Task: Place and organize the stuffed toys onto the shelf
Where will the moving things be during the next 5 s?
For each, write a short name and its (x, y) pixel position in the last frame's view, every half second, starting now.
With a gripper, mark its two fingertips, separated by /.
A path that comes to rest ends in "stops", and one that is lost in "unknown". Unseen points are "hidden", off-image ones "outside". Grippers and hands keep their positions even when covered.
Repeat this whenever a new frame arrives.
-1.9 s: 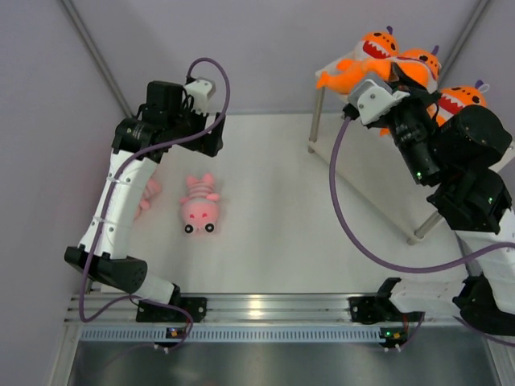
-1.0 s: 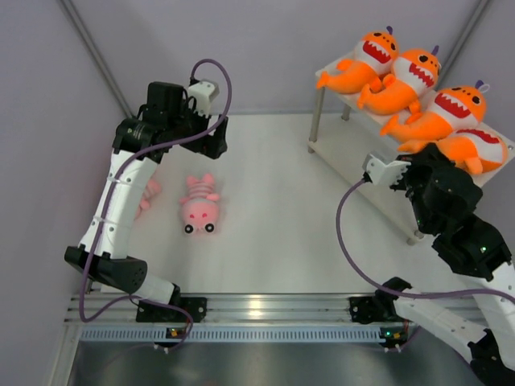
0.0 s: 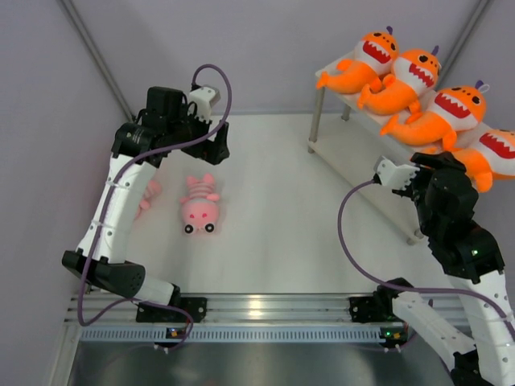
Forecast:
orange shark plush: (482, 157) (482, 158) (482, 159) (480, 159) (476, 160) (475, 160) (474, 158) (473, 151) (473, 148) (477, 146) (480, 148)
robot's right gripper: (433, 169)/(446, 152) (425, 170)/(441, 146) (417, 172)/(439, 142) (397, 156)/(428, 121) (460, 77)/outside outside outside (510, 113)/(512, 114) (508, 105)/(508, 105) (507, 95)/(508, 96) (488, 88)/outside

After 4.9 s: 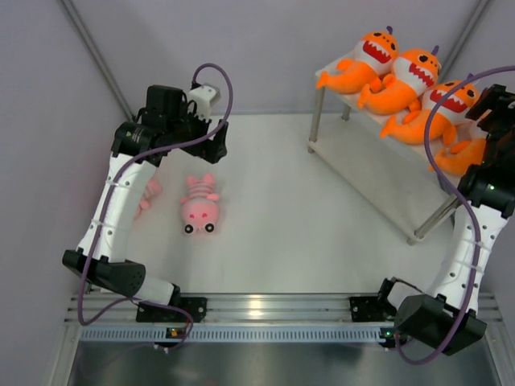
pink striped plush: (200, 205) (200, 205) (201, 208) (204, 206) (240, 220) (251, 228) (249, 227) (284, 212) (301, 182) (282, 203) (271, 215)
robot's left gripper: (199, 138)/(226, 152) (198, 156)/(221, 167) (189, 199)/(210, 206) (201, 209)/(201, 209) (233, 216)/(233, 216) (240, 230)/(240, 230) (237, 229)/(237, 229) (216, 203)/(224, 228) (195, 182)/(212, 199) (200, 185)/(217, 201) (200, 185)/(217, 201)
robot's right gripper: (488, 89)/outside (482, 50)/outside (420, 63)/(469, 53) (338, 85)/(372, 62) (298, 126)/(318, 101) (250, 191)/(259, 168) (254, 196)/(255, 190) (277, 190)/(278, 189) (312, 164)/(313, 164) (307, 209)/(308, 210) (273, 225)/(294, 220)

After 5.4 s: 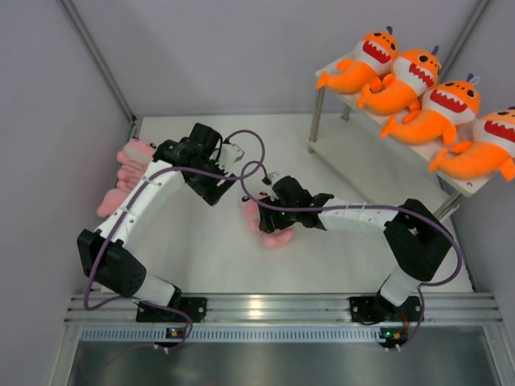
pink striped plush: (266, 220) (299, 194) (344, 162) (362, 158) (362, 158) (360, 160) (361, 157) (362, 149) stops
robot's left gripper: (200, 186)/(217, 202) (199, 186)/(216, 202) (198, 185)/(215, 201) (198, 186)/(214, 202) (197, 187)/(214, 203) (196, 191)/(213, 207) (184, 188)/(202, 202) (144, 179)/(164, 189) (115, 177)/(138, 184) (110, 193)/(133, 198) (94, 202)/(119, 205)
robot's right gripper: (261, 227)/(275, 221) (297, 196)/(298, 196) (340, 167)/(341, 167) (348, 162)/(350, 164) (347, 156)/(358, 162) (329, 154)/(350, 158) (333, 180)/(343, 180) (337, 162)/(346, 161) (312, 161)/(327, 156) (301, 162)/(316, 157) (297, 167)/(311, 160)

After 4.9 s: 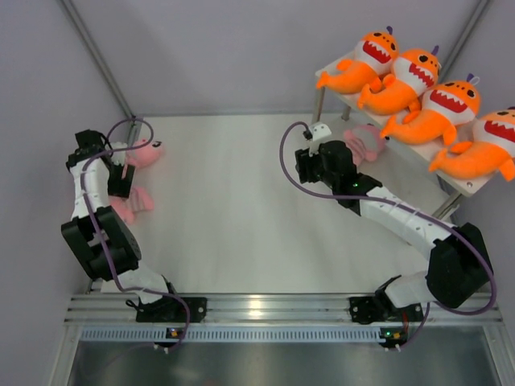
pink striped plush: (123, 207) (129, 202) (139, 195) (190, 180) (204, 173) (203, 169) (203, 167) (224, 165) (264, 161) (381, 177) (380, 172)
robot's left gripper: (98, 196)/(124, 199) (107, 218)/(116, 219) (126, 211)/(126, 212) (188, 187)/(188, 187) (200, 184)/(200, 184) (196, 179)/(196, 179) (196, 178)/(197, 179) (184, 170)/(207, 184) (174, 173)/(200, 184) stops
robot's right gripper: (297, 166)/(311, 160) (295, 168)/(310, 161) (290, 170)/(304, 163) (242, 165)/(260, 155) (228, 179)/(244, 175) (208, 182)/(224, 179) (209, 175)/(224, 173) (225, 172)/(226, 172) (300, 180)/(302, 179) (355, 184)/(356, 182) (382, 182)/(383, 181)

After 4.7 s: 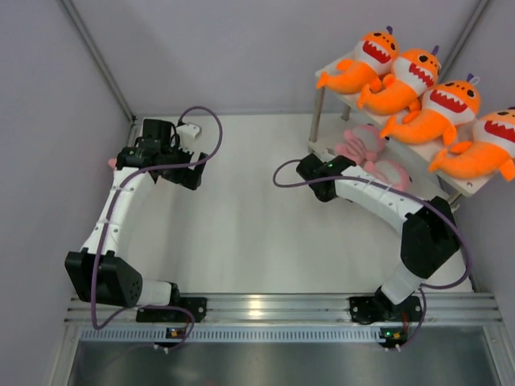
pink striped plush: (360, 146) (358, 142) (353, 137) stops
pink striped plush: (381, 177) (379, 168) (374, 162) (377, 166) stops
pink striped plush: (139, 159) (139, 159) (139, 159) (139, 159) (139, 159) (139, 159) (145, 159) (176, 165) (192, 169) (201, 169) (202, 170)
robot's left gripper: (175, 172)/(200, 183) (173, 172)/(199, 183) (173, 173)/(199, 184) (167, 171)/(193, 183) (145, 138)/(171, 146) (133, 145)/(158, 151) (150, 154)/(152, 155) (181, 158)/(181, 158) (201, 160)/(202, 160) (205, 162)/(206, 162) (206, 162)/(206, 162)
robot's right gripper: (376, 185)/(376, 184) (375, 177)/(376, 176) (363, 176)/(370, 167) (346, 181)/(364, 161) (341, 179)/(362, 159) (332, 178)/(352, 158) (327, 180)/(347, 159) (299, 184)/(317, 159) (223, 222)/(211, 201) (202, 205)/(185, 190) (195, 186)/(194, 185)

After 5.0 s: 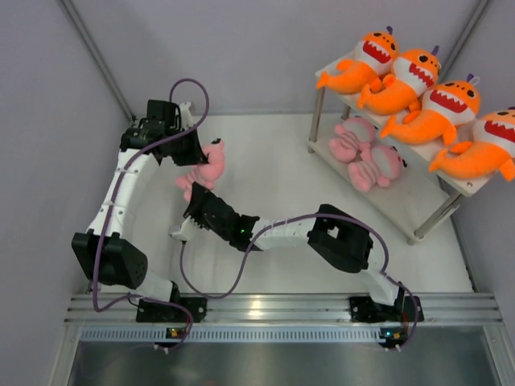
pink striped plush: (202, 170) (228, 179) (327, 195) (391, 205) (400, 194) (410, 188) (409, 198) (408, 204) stops
robot's left gripper: (206, 162)/(206, 162) (197, 156)/(222, 158) (193, 149)/(218, 153) (193, 151)/(218, 156) (194, 152)/(219, 157) stops
robot's right gripper: (194, 185)/(194, 185) (227, 195)/(227, 194) (312, 196)/(313, 195) (364, 208)/(364, 206) (376, 201)/(376, 200) (382, 199)/(383, 188) (381, 209)/(383, 186) (361, 211)/(370, 183) (361, 191)/(384, 184) (369, 195)/(390, 193) (380, 197)/(381, 197)

